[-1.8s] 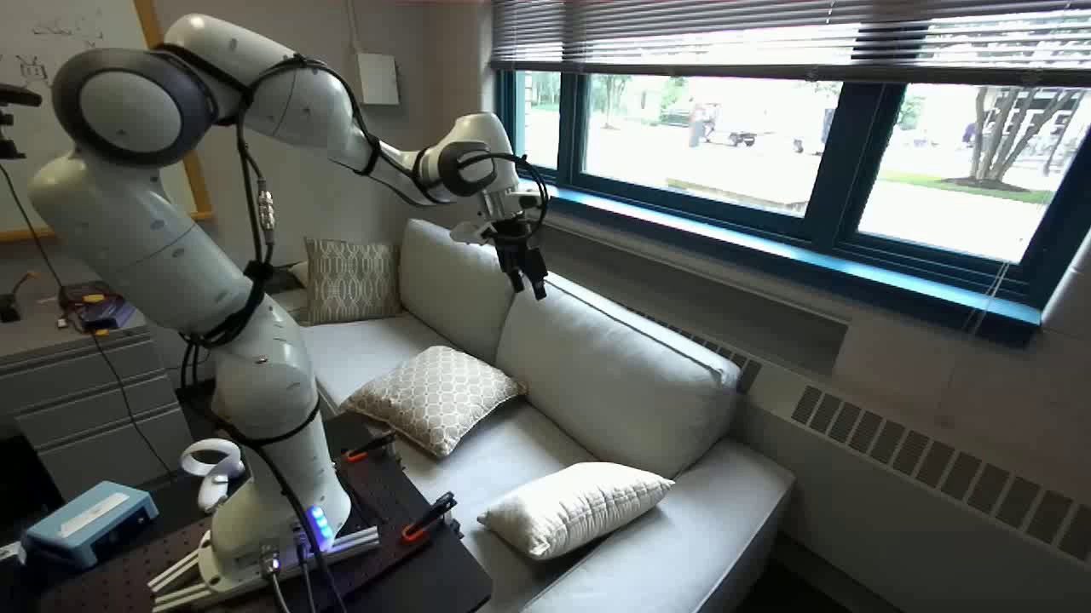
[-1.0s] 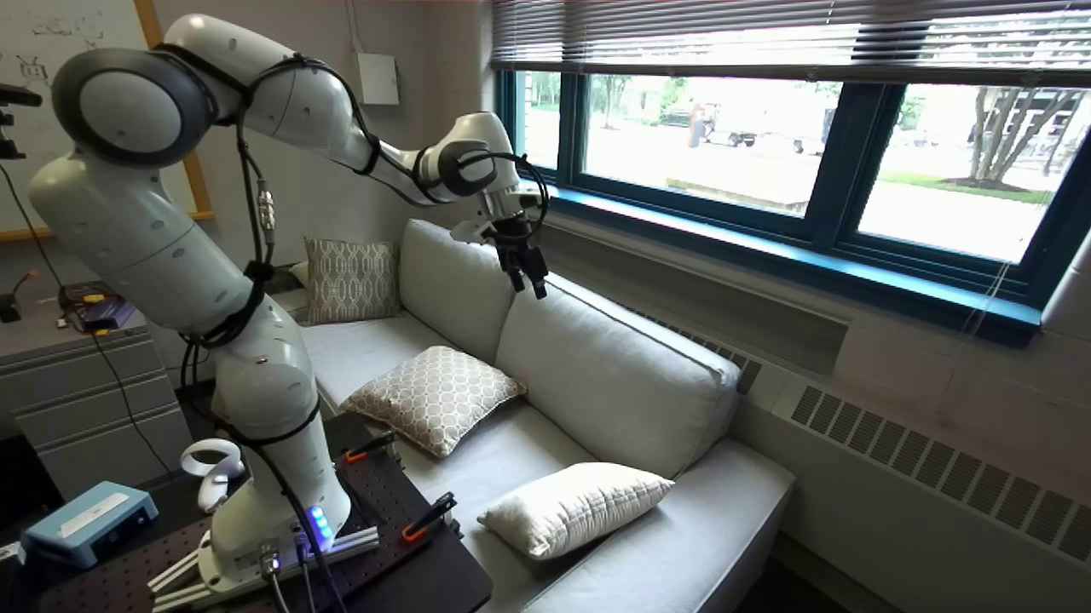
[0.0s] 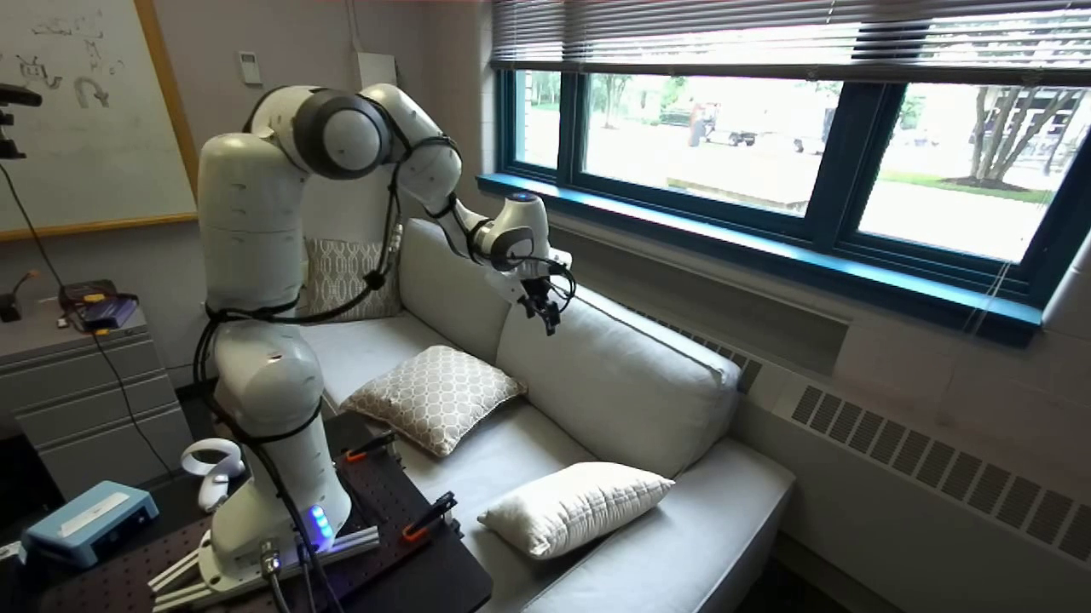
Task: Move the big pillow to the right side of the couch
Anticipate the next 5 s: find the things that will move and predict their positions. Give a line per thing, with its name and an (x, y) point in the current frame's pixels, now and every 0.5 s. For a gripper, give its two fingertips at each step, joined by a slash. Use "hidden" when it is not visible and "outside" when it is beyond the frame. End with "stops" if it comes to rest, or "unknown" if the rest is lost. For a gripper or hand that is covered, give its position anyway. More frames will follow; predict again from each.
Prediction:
gripper: (552, 332)/(533, 316) (538, 355)/(521, 338) (534, 361)/(517, 344) (539, 364)/(520, 347) (529, 375)/(510, 358) (512, 390)/(495, 371) (497, 397)/(483, 375) (478, 401)/(468, 378) (458, 412)/(446, 391) (456, 430)/(447, 411) (447, 444)/(444, 424)

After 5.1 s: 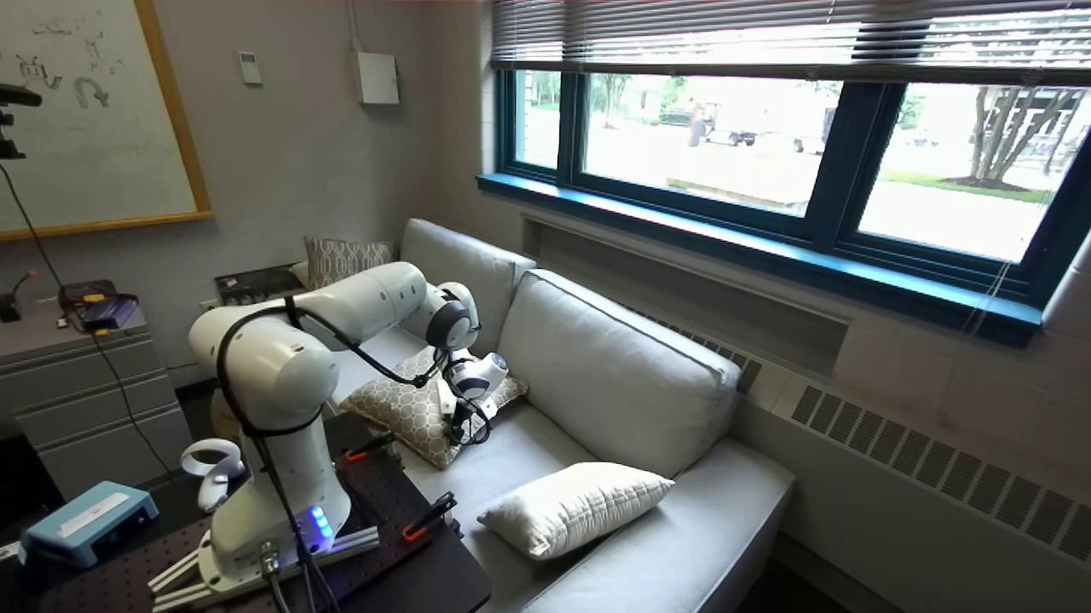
gripper: (446, 442)/(443, 424) (440, 430)/(440, 423) (431, 409)/(431, 409) (432, 383)/(432, 383) (458, 388)/(453, 383) (483, 412)/(469, 397) (488, 441)/(473, 419) (471, 444)/(461, 419) (461, 428)/(454, 403) (448, 442)/(440, 416) (441, 438)/(431, 413)

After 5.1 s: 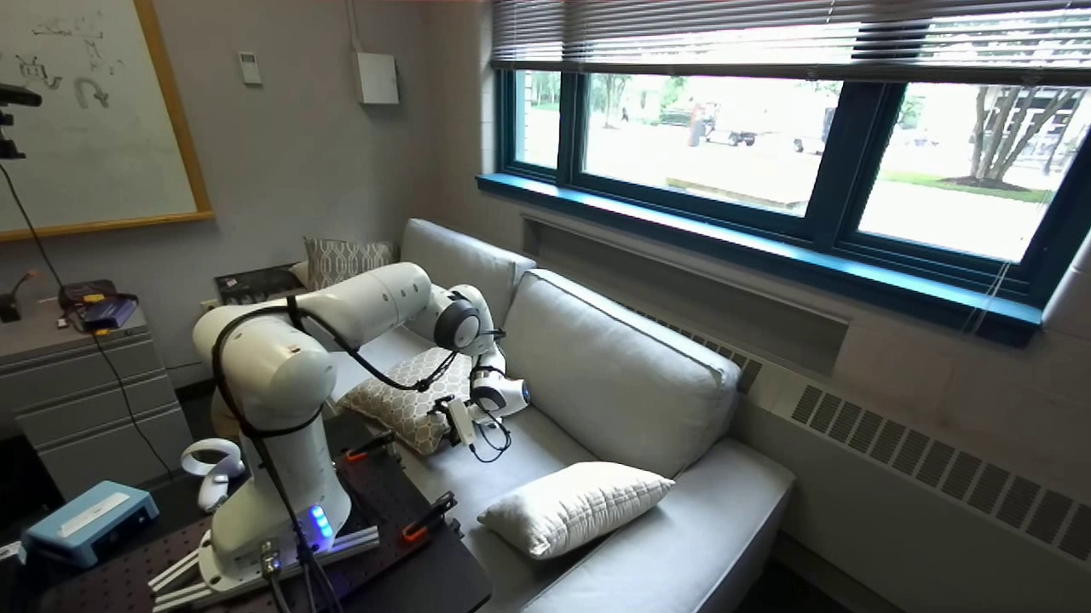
large beige patterned pillow: (430, 397) (430, 394) (431, 391) (434, 391) (440, 394) (450, 402) (480, 428) (507, 447) (517, 444) (518, 435) (533, 434)
gripper: (439, 437)/(430, 413) (435, 430)/(430, 420) (443, 419)/(441, 416) (456, 405)/(454, 403) (457, 402)/(455, 400) (460, 414)/(457, 411) (489, 440)/(487, 437) (505, 454)/(504, 450) (514, 421)/(514, 417) (515, 398)/(515, 394) (527, 395)/(528, 391)

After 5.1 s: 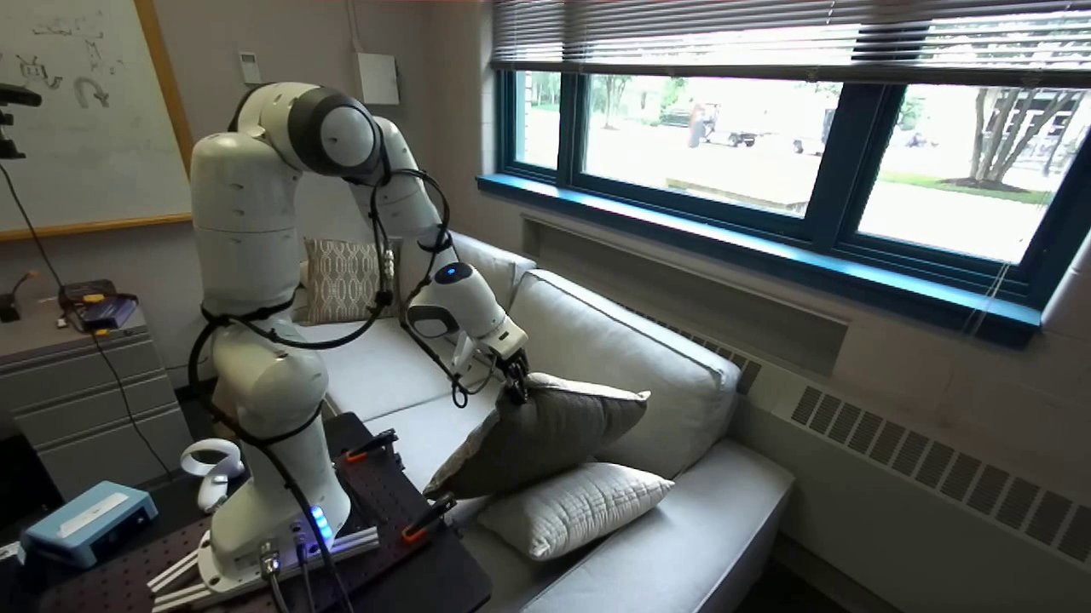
large beige patterned pillow: (535, 434) (554, 425) (564, 423) (569, 430) (563, 440) (560, 446) (559, 450) stops
gripper: (531, 394)/(532, 390) (564, 377)/(564, 373) (585, 367)/(585, 364) (573, 382)/(572, 379) (555, 404)/(556, 401) (539, 423)/(540, 419) (543, 456)/(544, 452) (549, 483)/(550, 479) (548, 497)/(551, 477) (541, 487)/(546, 453) (530, 467)/(534, 436)

